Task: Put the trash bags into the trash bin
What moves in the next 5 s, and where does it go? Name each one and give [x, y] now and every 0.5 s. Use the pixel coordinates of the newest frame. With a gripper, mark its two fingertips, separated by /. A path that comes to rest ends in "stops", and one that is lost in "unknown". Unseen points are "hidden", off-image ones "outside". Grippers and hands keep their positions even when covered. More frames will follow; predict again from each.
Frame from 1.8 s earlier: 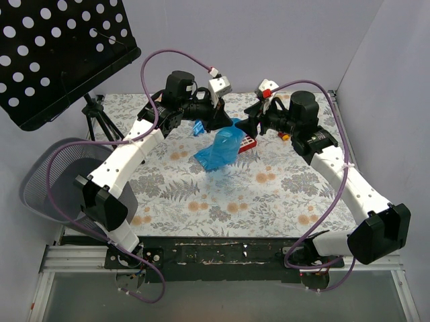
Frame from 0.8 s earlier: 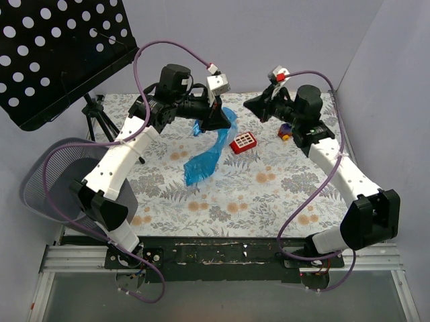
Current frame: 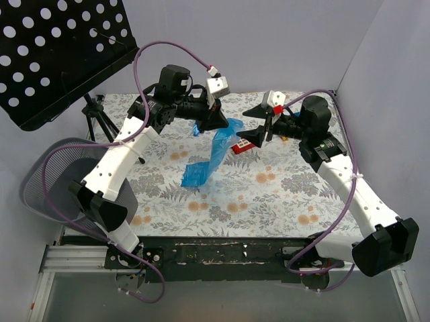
large translucent blue trash bag: [212, 154] [212, 153] [216, 134] [239, 127] [240, 132] [231, 137] [230, 137] [230, 138] [230, 138] [230, 132] [238, 127]
robot's left gripper: [229, 125]/[229, 126] [229, 127]/[229, 128] [222, 111]/[223, 112] [224, 108]/[225, 109] [219, 114]/[220, 116] [229, 106]/[230, 107] [232, 111]/[233, 112] [230, 108]/[231, 109] [233, 110]/[234, 111] [238, 111]/[238, 113] [229, 105]/[230, 106]
robot's right gripper: [236, 132]/[242, 114] [236, 119]/[236, 119] [251, 114]/[251, 114] [275, 125]/[275, 125] [291, 134]/[294, 133] [256, 125]/[268, 109] [236, 115]/[246, 99] [237, 113]/[247, 95] [235, 123]/[244, 108] [231, 130]/[239, 115] [243, 115]/[255, 107]

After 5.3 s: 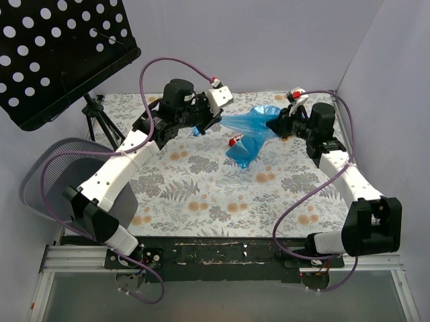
large translucent blue trash bag: [253, 131] [252, 131] [249, 132] [251, 131] [256, 128] [240, 136] [237, 136] [245, 124] [249, 125] [244, 133] [246, 128]
robot's left gripper: [220, 117]/[221, 119] [230, 100]/[240, 123] [254, 110]/[257, 125] [243, 97]/[244, 98] [225, 103]/[235, 117] [244, 101]/[252, 125] [243, 112]/[244, 114] [227, 84]/[228, 85] [217, 96]/[218, 97] [223, 101]/[224, 102] [202, 115]/[203, 116]
robot's right gripper: [267, 122]/[269, 121] [271, 123]/[271, 123] [258, 124]/[258, 124] [275, 140]/[286, 135] [279, 129]/[279, 129] [253, 120]/[253, 120] [248, 124]/[249, 123] [267, 126]/[278, 121] [266, 128]/[280, 119] [251, 130]/[255, 124] [286, 116]/[286, 116]

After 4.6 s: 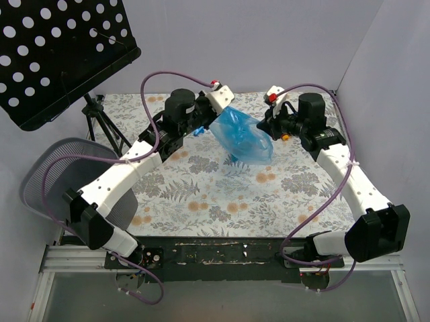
large translucent blue trash bag: [243, 135] [247, 126] [251, 126] [255, 133] [259, 140] [260, 144] [260, 146] [259, 149] [258, 150] [243, 141] [224, 126]
robot's left gripper: [218, 104]/[219, 106] [199, 111]/[200, 112] [192, 108]/[194, 109] [211, 117]/[222, 139] [249, 126]/[256, 152] [247, 119]/[257, 138] [235, 129]/[236, 130] [229, 124]/[241, 145] [239, 142]/[241, 145] [231, 126]/[232, 127] [230, 100]/[232, 100]
robot's right gripper: [257, 125]/[257, 125] [292, 118]/[292, 118] [314, 118]/[314, 118] [288, 116]/[288, 116] [274, 100]/[274, 100] [270, 100]/[270, 100] [271, 107]/[271, 107] [272, 113]/[272, 113] [273, 114]/[273, 114] [265, 128]/[280, 119] [269, 151]/[282, 144]

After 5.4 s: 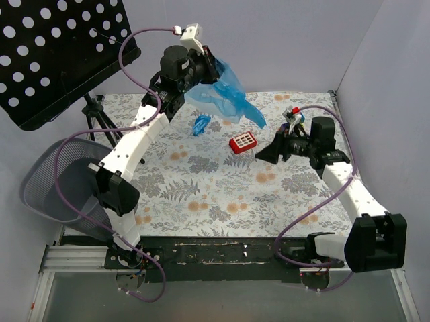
large translucent blue trash bag: [222, 95] [216, 79] [210, 65] [206, 80] [217, 118] [236, 104] [258, 19] [242, 164] [239, 173] [251, 44] [248, 87]
robot's left gripper: [226, 65]/[227, 65] [215, 45]/[216, 44] [209, 38]/[210, 37] [208, 44]/[210, 44] [198, 120]/[199, 120] [220, 72]/[222, 73] [241, 17]/[243, 19] [218, 178]/[219, 179] [208, 148]/[209, 149] [219, 22]/[221, 22] [224, 141]/[224, 142]
robot's right gripper: [255, 154]/[262, 149] [228, 126]/[236, 117] [214, 98]/[224, 91] [214, 85]/[215, 84] [250, 139]/[250, 139] [264, 82]/[264, 82] outside [267, 188]/[267, 188] [272, 164]/[272, 164] [288, 25]/[288, 25] [263, 136]/[263, 136]

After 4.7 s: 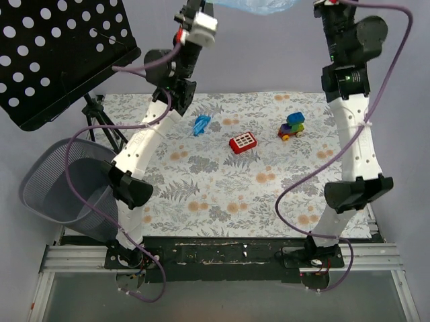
large translucent blue trash bag: [254, 3] [244, 142] [236, 182] [249, 91] [266, 56] [256, 131] [248, 145] [263, 47] [251, 144] [239, 187] [246, 122]
robot's left gripper: outside [212, 185]/[212, 186] [206, 143]/[207, 144] [206, 108]/[207, 108] outside [224, 162]/[225, 163] [221, 121]/[222, 122] [221, 4]/[223, 4] [223, 167]/[223, 169] [211, 159]/[212, 160] [209, 120]/[210, 120]
robot's right gripper: outside [269, 199]/[269, 199] [274, 162]/[274, 162] [278, 100]/[278, 100] outside [278, 171]/[278, 171] [283, 137]/[283, 137] outside [270, 188]/[270, 188] [276, 178]/[276, 178] [269, 111]/[269, 111]

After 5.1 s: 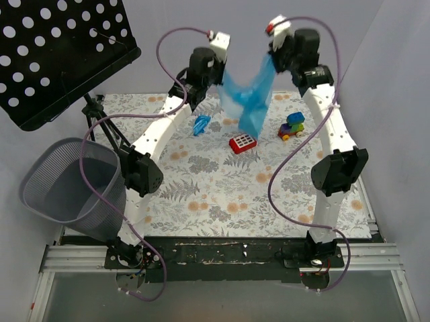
large translucent blue trash bag: [250, 98] [263, 25] [241, 189] [242, 173] [254, 151] [268, 128] [278, 108] [272, 107] [275, 107] [286, 81] [302, 49]
gray mesh trash bin: [78, 188] [78, 188] [78, 188] [78, 188] [78, 188] [78, 188] [78, 188] [82, 187] [128, 182] [180, 155] [221, 144]
robot's left gripper: [220, 69]/[222, 70] [224, 44]/[225, 45] [204, 178]/[205, 180] [201, 150]/[202, 151] [197, 93]/[220, 113] [117, 108]/[149, 128] [89, 168]/[117, 178] [125, 185]/[133, 190] [156, 184]/[157, 185] [206, 155]/[207, 157] [244, 155]/[245, 157]
robot's right gripper: [272, 57]/[272, 57] [296, 48]/[296, 48] [269, 194]/[269, 194] [274, 154]/[274, 154] [283, 89]/[283, 89] [306, 66]/[306, 66] [296, 71]/[296, 71] [295, 72]/[295, 72] [296, 73]/[296, 73] [321, 38]/[321, 38] outside

